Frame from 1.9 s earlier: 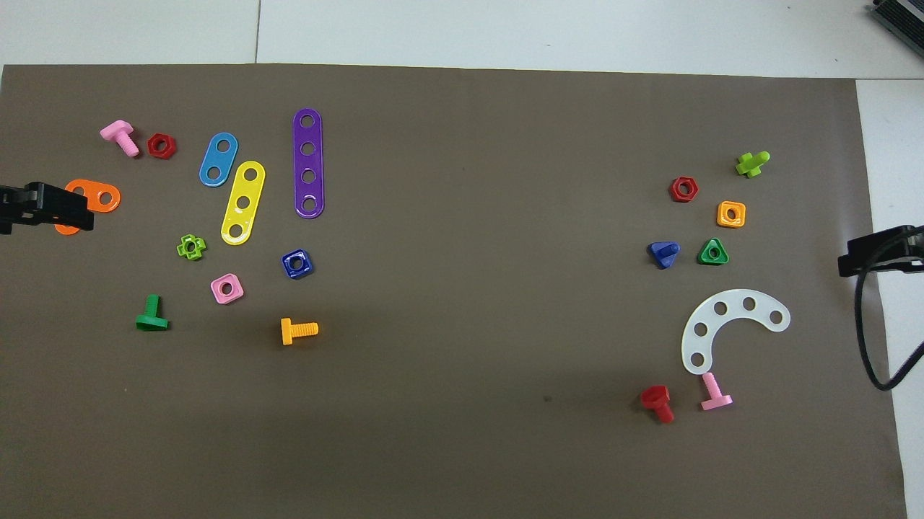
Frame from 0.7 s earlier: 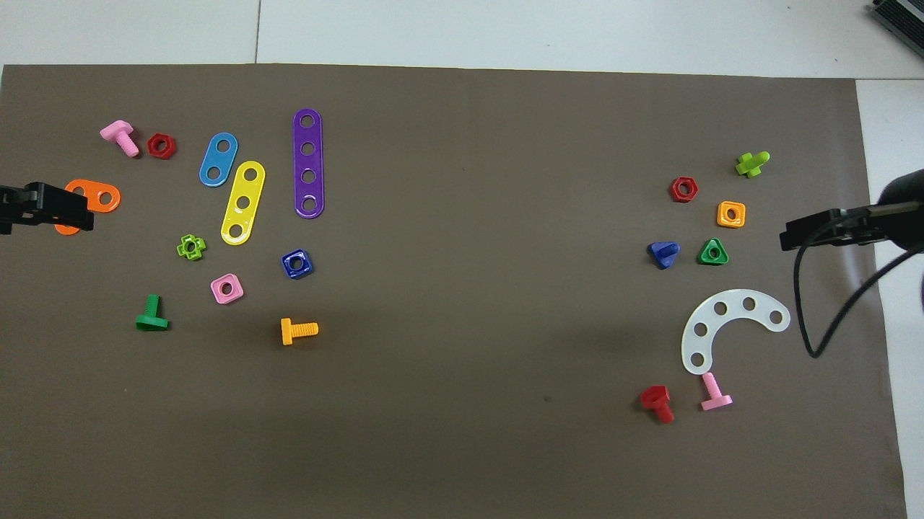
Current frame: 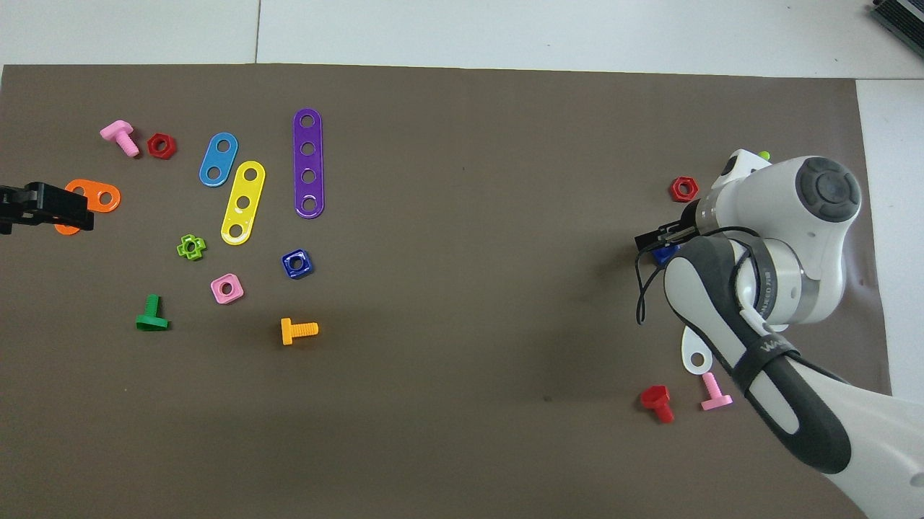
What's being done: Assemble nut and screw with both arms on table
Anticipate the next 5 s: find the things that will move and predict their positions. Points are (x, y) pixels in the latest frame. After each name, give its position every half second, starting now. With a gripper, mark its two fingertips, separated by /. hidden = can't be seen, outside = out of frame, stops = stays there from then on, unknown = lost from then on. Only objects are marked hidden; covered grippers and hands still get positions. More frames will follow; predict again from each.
blue triangular-head screw: (663, 254) (663, 254) (663, 254) (649, 245) (557, 228) hidden hidden hidden hidden hidden (419, 232)
blue square nut: (296, 264) (296, 264) (296, 264) (296, 264) (296, 264) (296, 264) (296, 264) (296, 264) (295, 248) (286, 205) (306, 180)
robot's left gripper: (83, 220)/(5, 225) (88, 220)/(10, 224) (95, 220)/(18, 224) (186, 230)/(119, 235) (270, 235)/(220, 247) (311, 246)/(272, 259) (310, 257)/(276, 268) (312, 265)/(284, 275) (311, 261)/(287, 269) (299, 195)/(274, 205) (307, 177)/(283, 186)
robot's right gripper: (689, 227)/(643, 242) (690, 238)/(656, 253) (676, 242)/(658, 250) (674, 232)/(665, 236) (590, 200)/(578, 201) (474, 217)/(463, 217) (434, 234)/(423, 235) (430, 232)/(419, 232) (427, 228)/(416, 229) (427, 230)/(414, 230) (472, 208)/(419, 207)

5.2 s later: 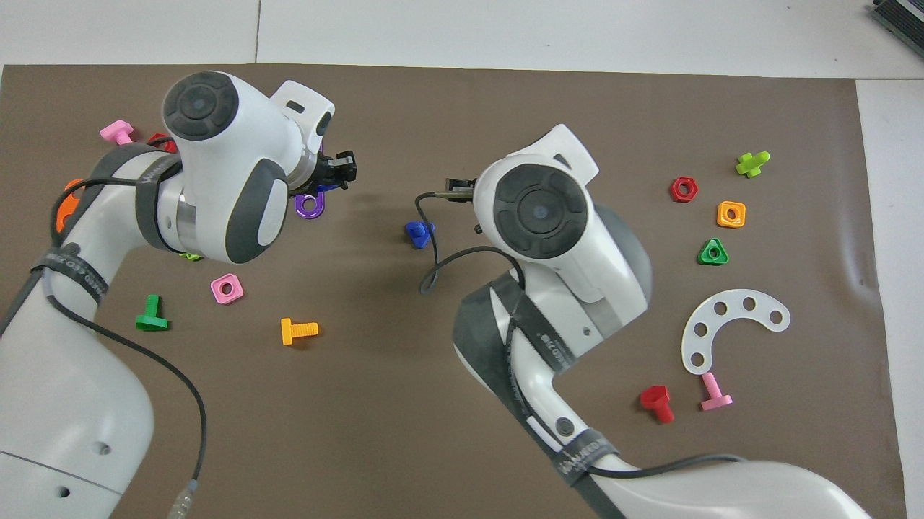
blue square nut: (328, 179) (412, 203) (421, 213) (420, 219) (419, 223) (417, 221) (413, 220) (409, 221) (410, 218) stops
robot's left gripper: (342, 181)/(316, 188) (424, 206)/(399, 210) (429, 216)/(404, 219) (429, 219)/(404, 222) (425, 229)/(400, 233) (425, 227)/(400, 231) (426, 217)/(401, 222) (417, 232)/(392, 237) (423, 217)/(398, 222) (428, 219)/(404, 224) (426, 209)/(402, 217)
robot's right gripper: (532, 195)/(472, 188) (755, 187)/(685, 180) (905, 239)/(824, 229) (913, 252)/(830, 243) (911, 251)/(828, 242) (902, 250)/(820, 242) (904, 250)/(823, 242) (914, 251)/(832, 242) (916, 251)/(834, 243) outside/(843, 244) outside/(844, 245)

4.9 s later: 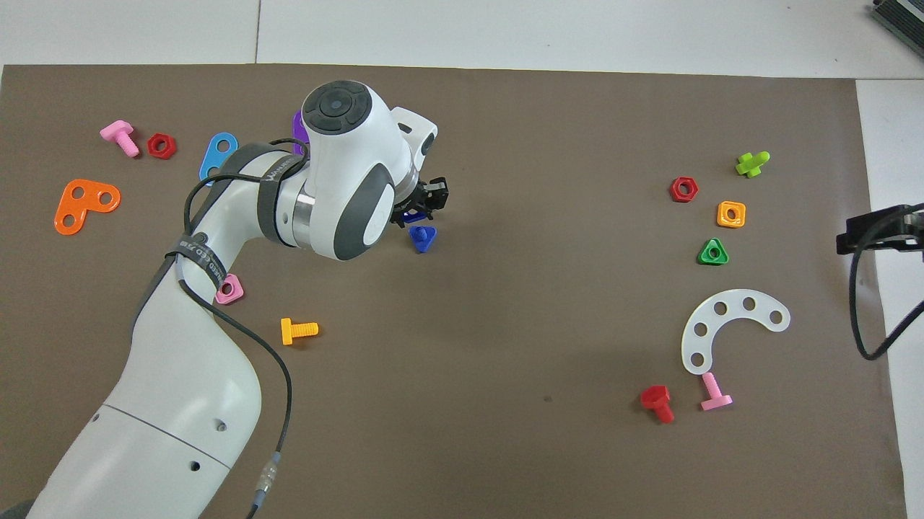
blue square nut: (413, 212) (410, 219) (413, 228) (411, 230) (406, 204) (415, 207) (418, 223) (418, 233) (421, 237) (422, 244) (423, 245)
robot's left gripper: (428, 212)/(403, 219) (426, 218)/(401, 225) (428, 229)/(404, 236) (429, 230)/(404, 238) (422, 204)/(397, 214) (430, 205)/(405, 215) (434, 225)/(409, 233) (431, 232)/(406, 240) (436, 238)/(412, 246) stops

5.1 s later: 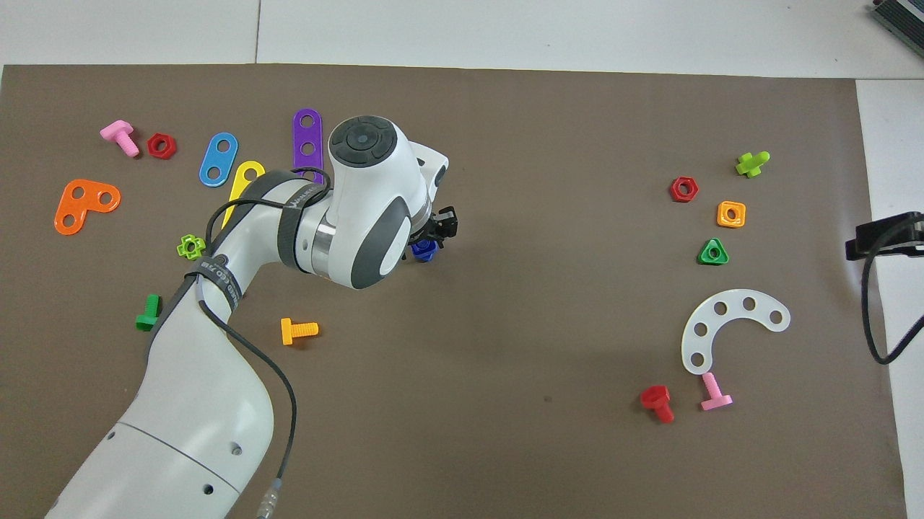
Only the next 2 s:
robot's left gripper: (438, 240)/(405, 251) (415, 204)/(363, 221) (232, 161)/(171, 161) (170, 171)/(96, 163) (160, 184)/(81, 176)

